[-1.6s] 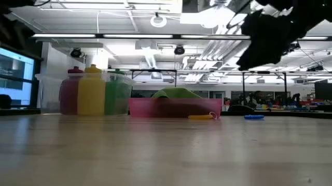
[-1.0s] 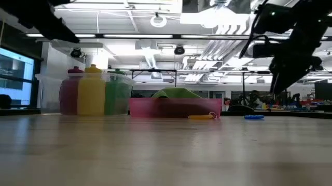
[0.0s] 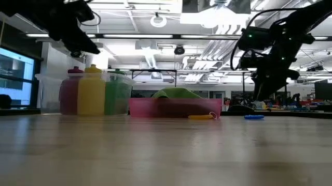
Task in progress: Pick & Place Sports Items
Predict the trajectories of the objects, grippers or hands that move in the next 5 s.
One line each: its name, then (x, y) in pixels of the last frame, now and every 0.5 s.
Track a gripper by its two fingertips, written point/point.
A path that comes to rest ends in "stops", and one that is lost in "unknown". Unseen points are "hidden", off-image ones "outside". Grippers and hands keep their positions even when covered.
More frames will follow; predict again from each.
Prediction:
blue coiled wristband: (254, 117) (257, 118) (259, 118) (254, 117) (234, 89) (204, 57) (197, 41) (199, 38) (191, 37) (185, 37) (184, 39)
left gripper: (100, 53)/(98, 51) (101, 57)/(100, 56) (103, 61)/(102, 60) (103, 59)/(101, 58) (100, 61)/(101, 60) (119, 40)/(119, 38) (156, 36)/(158, 34) (181, 41)/(184, 37) (182, 37)/(183, 34) stops
right gripper: (260, 101)/(254, 99) (262, 110)/(257, 108) (264, 119)/(261, 117) (258, 116)/(256, 114) (239, 86)/(238, 85) (209, 55)/(208, 53) (202, 40)/(202, 37) (204, 36)/(204, 34) (194, 36)/(194, 34) (185, 37)/(185, 35) (185, 38)/(185, 36)

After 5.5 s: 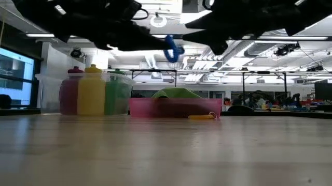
blue coiled wristband: (172, 49) (84, 39) hidden hidden hidden hidden hidden hidden hidden hidden hidden
yellow coiled wristband with key ring: (202, 117) (202, 117) (202, 117) (202, 117) (202, 117) (202, 117) (202, 117) (202, 117) (203, 117) (197, 117) (195, 118)
left gripper: (172, 48)/(172, 46) (84, 37)/(87, 34) outside outside outside outside outside outside outside outside outside
right gripper: (182, 38)/(185, 26) (179, 35)/(182, 22) (180, 38)/(182, 24) (181, 42)/(183, 28) (186, 52)/(187, 42) (197, 74)/(194, 68) (203, 90)/(199, 87) (206, 103)/(202, 100) (209, 116)/(205, 113) (203, 117)/(199, 114) (202, 118)/(197, 116)

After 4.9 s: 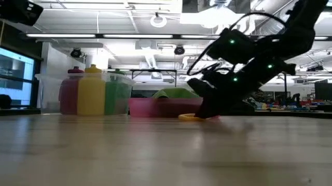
yellow coiled wristband with key ring: (192, 117) (203, 121) (208, 121) (208, 121) (208, 121) (208, 121) (208, 121) (204, 121) (200, 120) (178, 87) (157, 54)
right gripper: (200, 118)/(195, 116) (209, 119)/(205, 117) (200, 97)/(197, 94) (204, 101)/(202, 99) (218, 106)/(211, 106) (220, 115)/(213, 111) (219, 118)/(212, 114) (220, 118)/(215, 115) (220, 117)/(217, 115) (195, 82)/(193, 80) (169, 47)/(169, 44)

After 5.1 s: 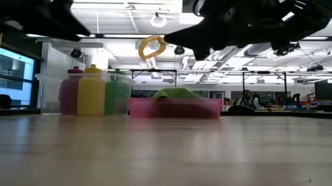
yellow coiled wristband with key ring: (153, 47) (152, 43) (151, 40) (151, 39) (145, 37) (127, 32) (64, 28) hidden hidden hidden hidden
left gripper: (80, 40)/(90, 35) (115, 48)/(120, 41) (150, 56)/(150, 47) (152, 53)/(153, 47) (146, 49)/(147, 46) (128, 45)/(129, 42) (63, 38)/(65, 35) outside outside outside outside
right gripper: (164, 40)/(164, 37) (163, 37)/(163, 34) (162, 34)/(162, 31) (162, 34)/(162, 31) (162, 35)/(162, 30) (161, 38)/(161, 28) (160, 39)/(161, 26) (160, 39)/(161, 26) (160, 40)/(161, 27) (161, 41)/(161, 28) (161, 42)/(161, 30)

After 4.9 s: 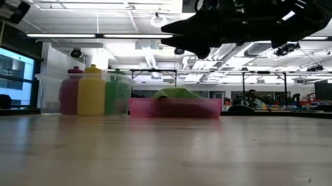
left gripper: outside outside (39, 33)/(48, 21) (41, 42)/(51, 35) (41, 51)/(52, 44) (41, 57)/(52, 50) (40, 61)/(51, 52) (39, 65)/(50, 54) stops
right gripper: (161, 41)/(161, 29) (162, 47)/(162, 37) (168, 51)/(168, 41) (214, 49)/(217, 40) (241, 54)/(245, 46) (256, 59)/(261, 51) (261, 60)/(266, 52) (267, 61)/(272, 53) stops

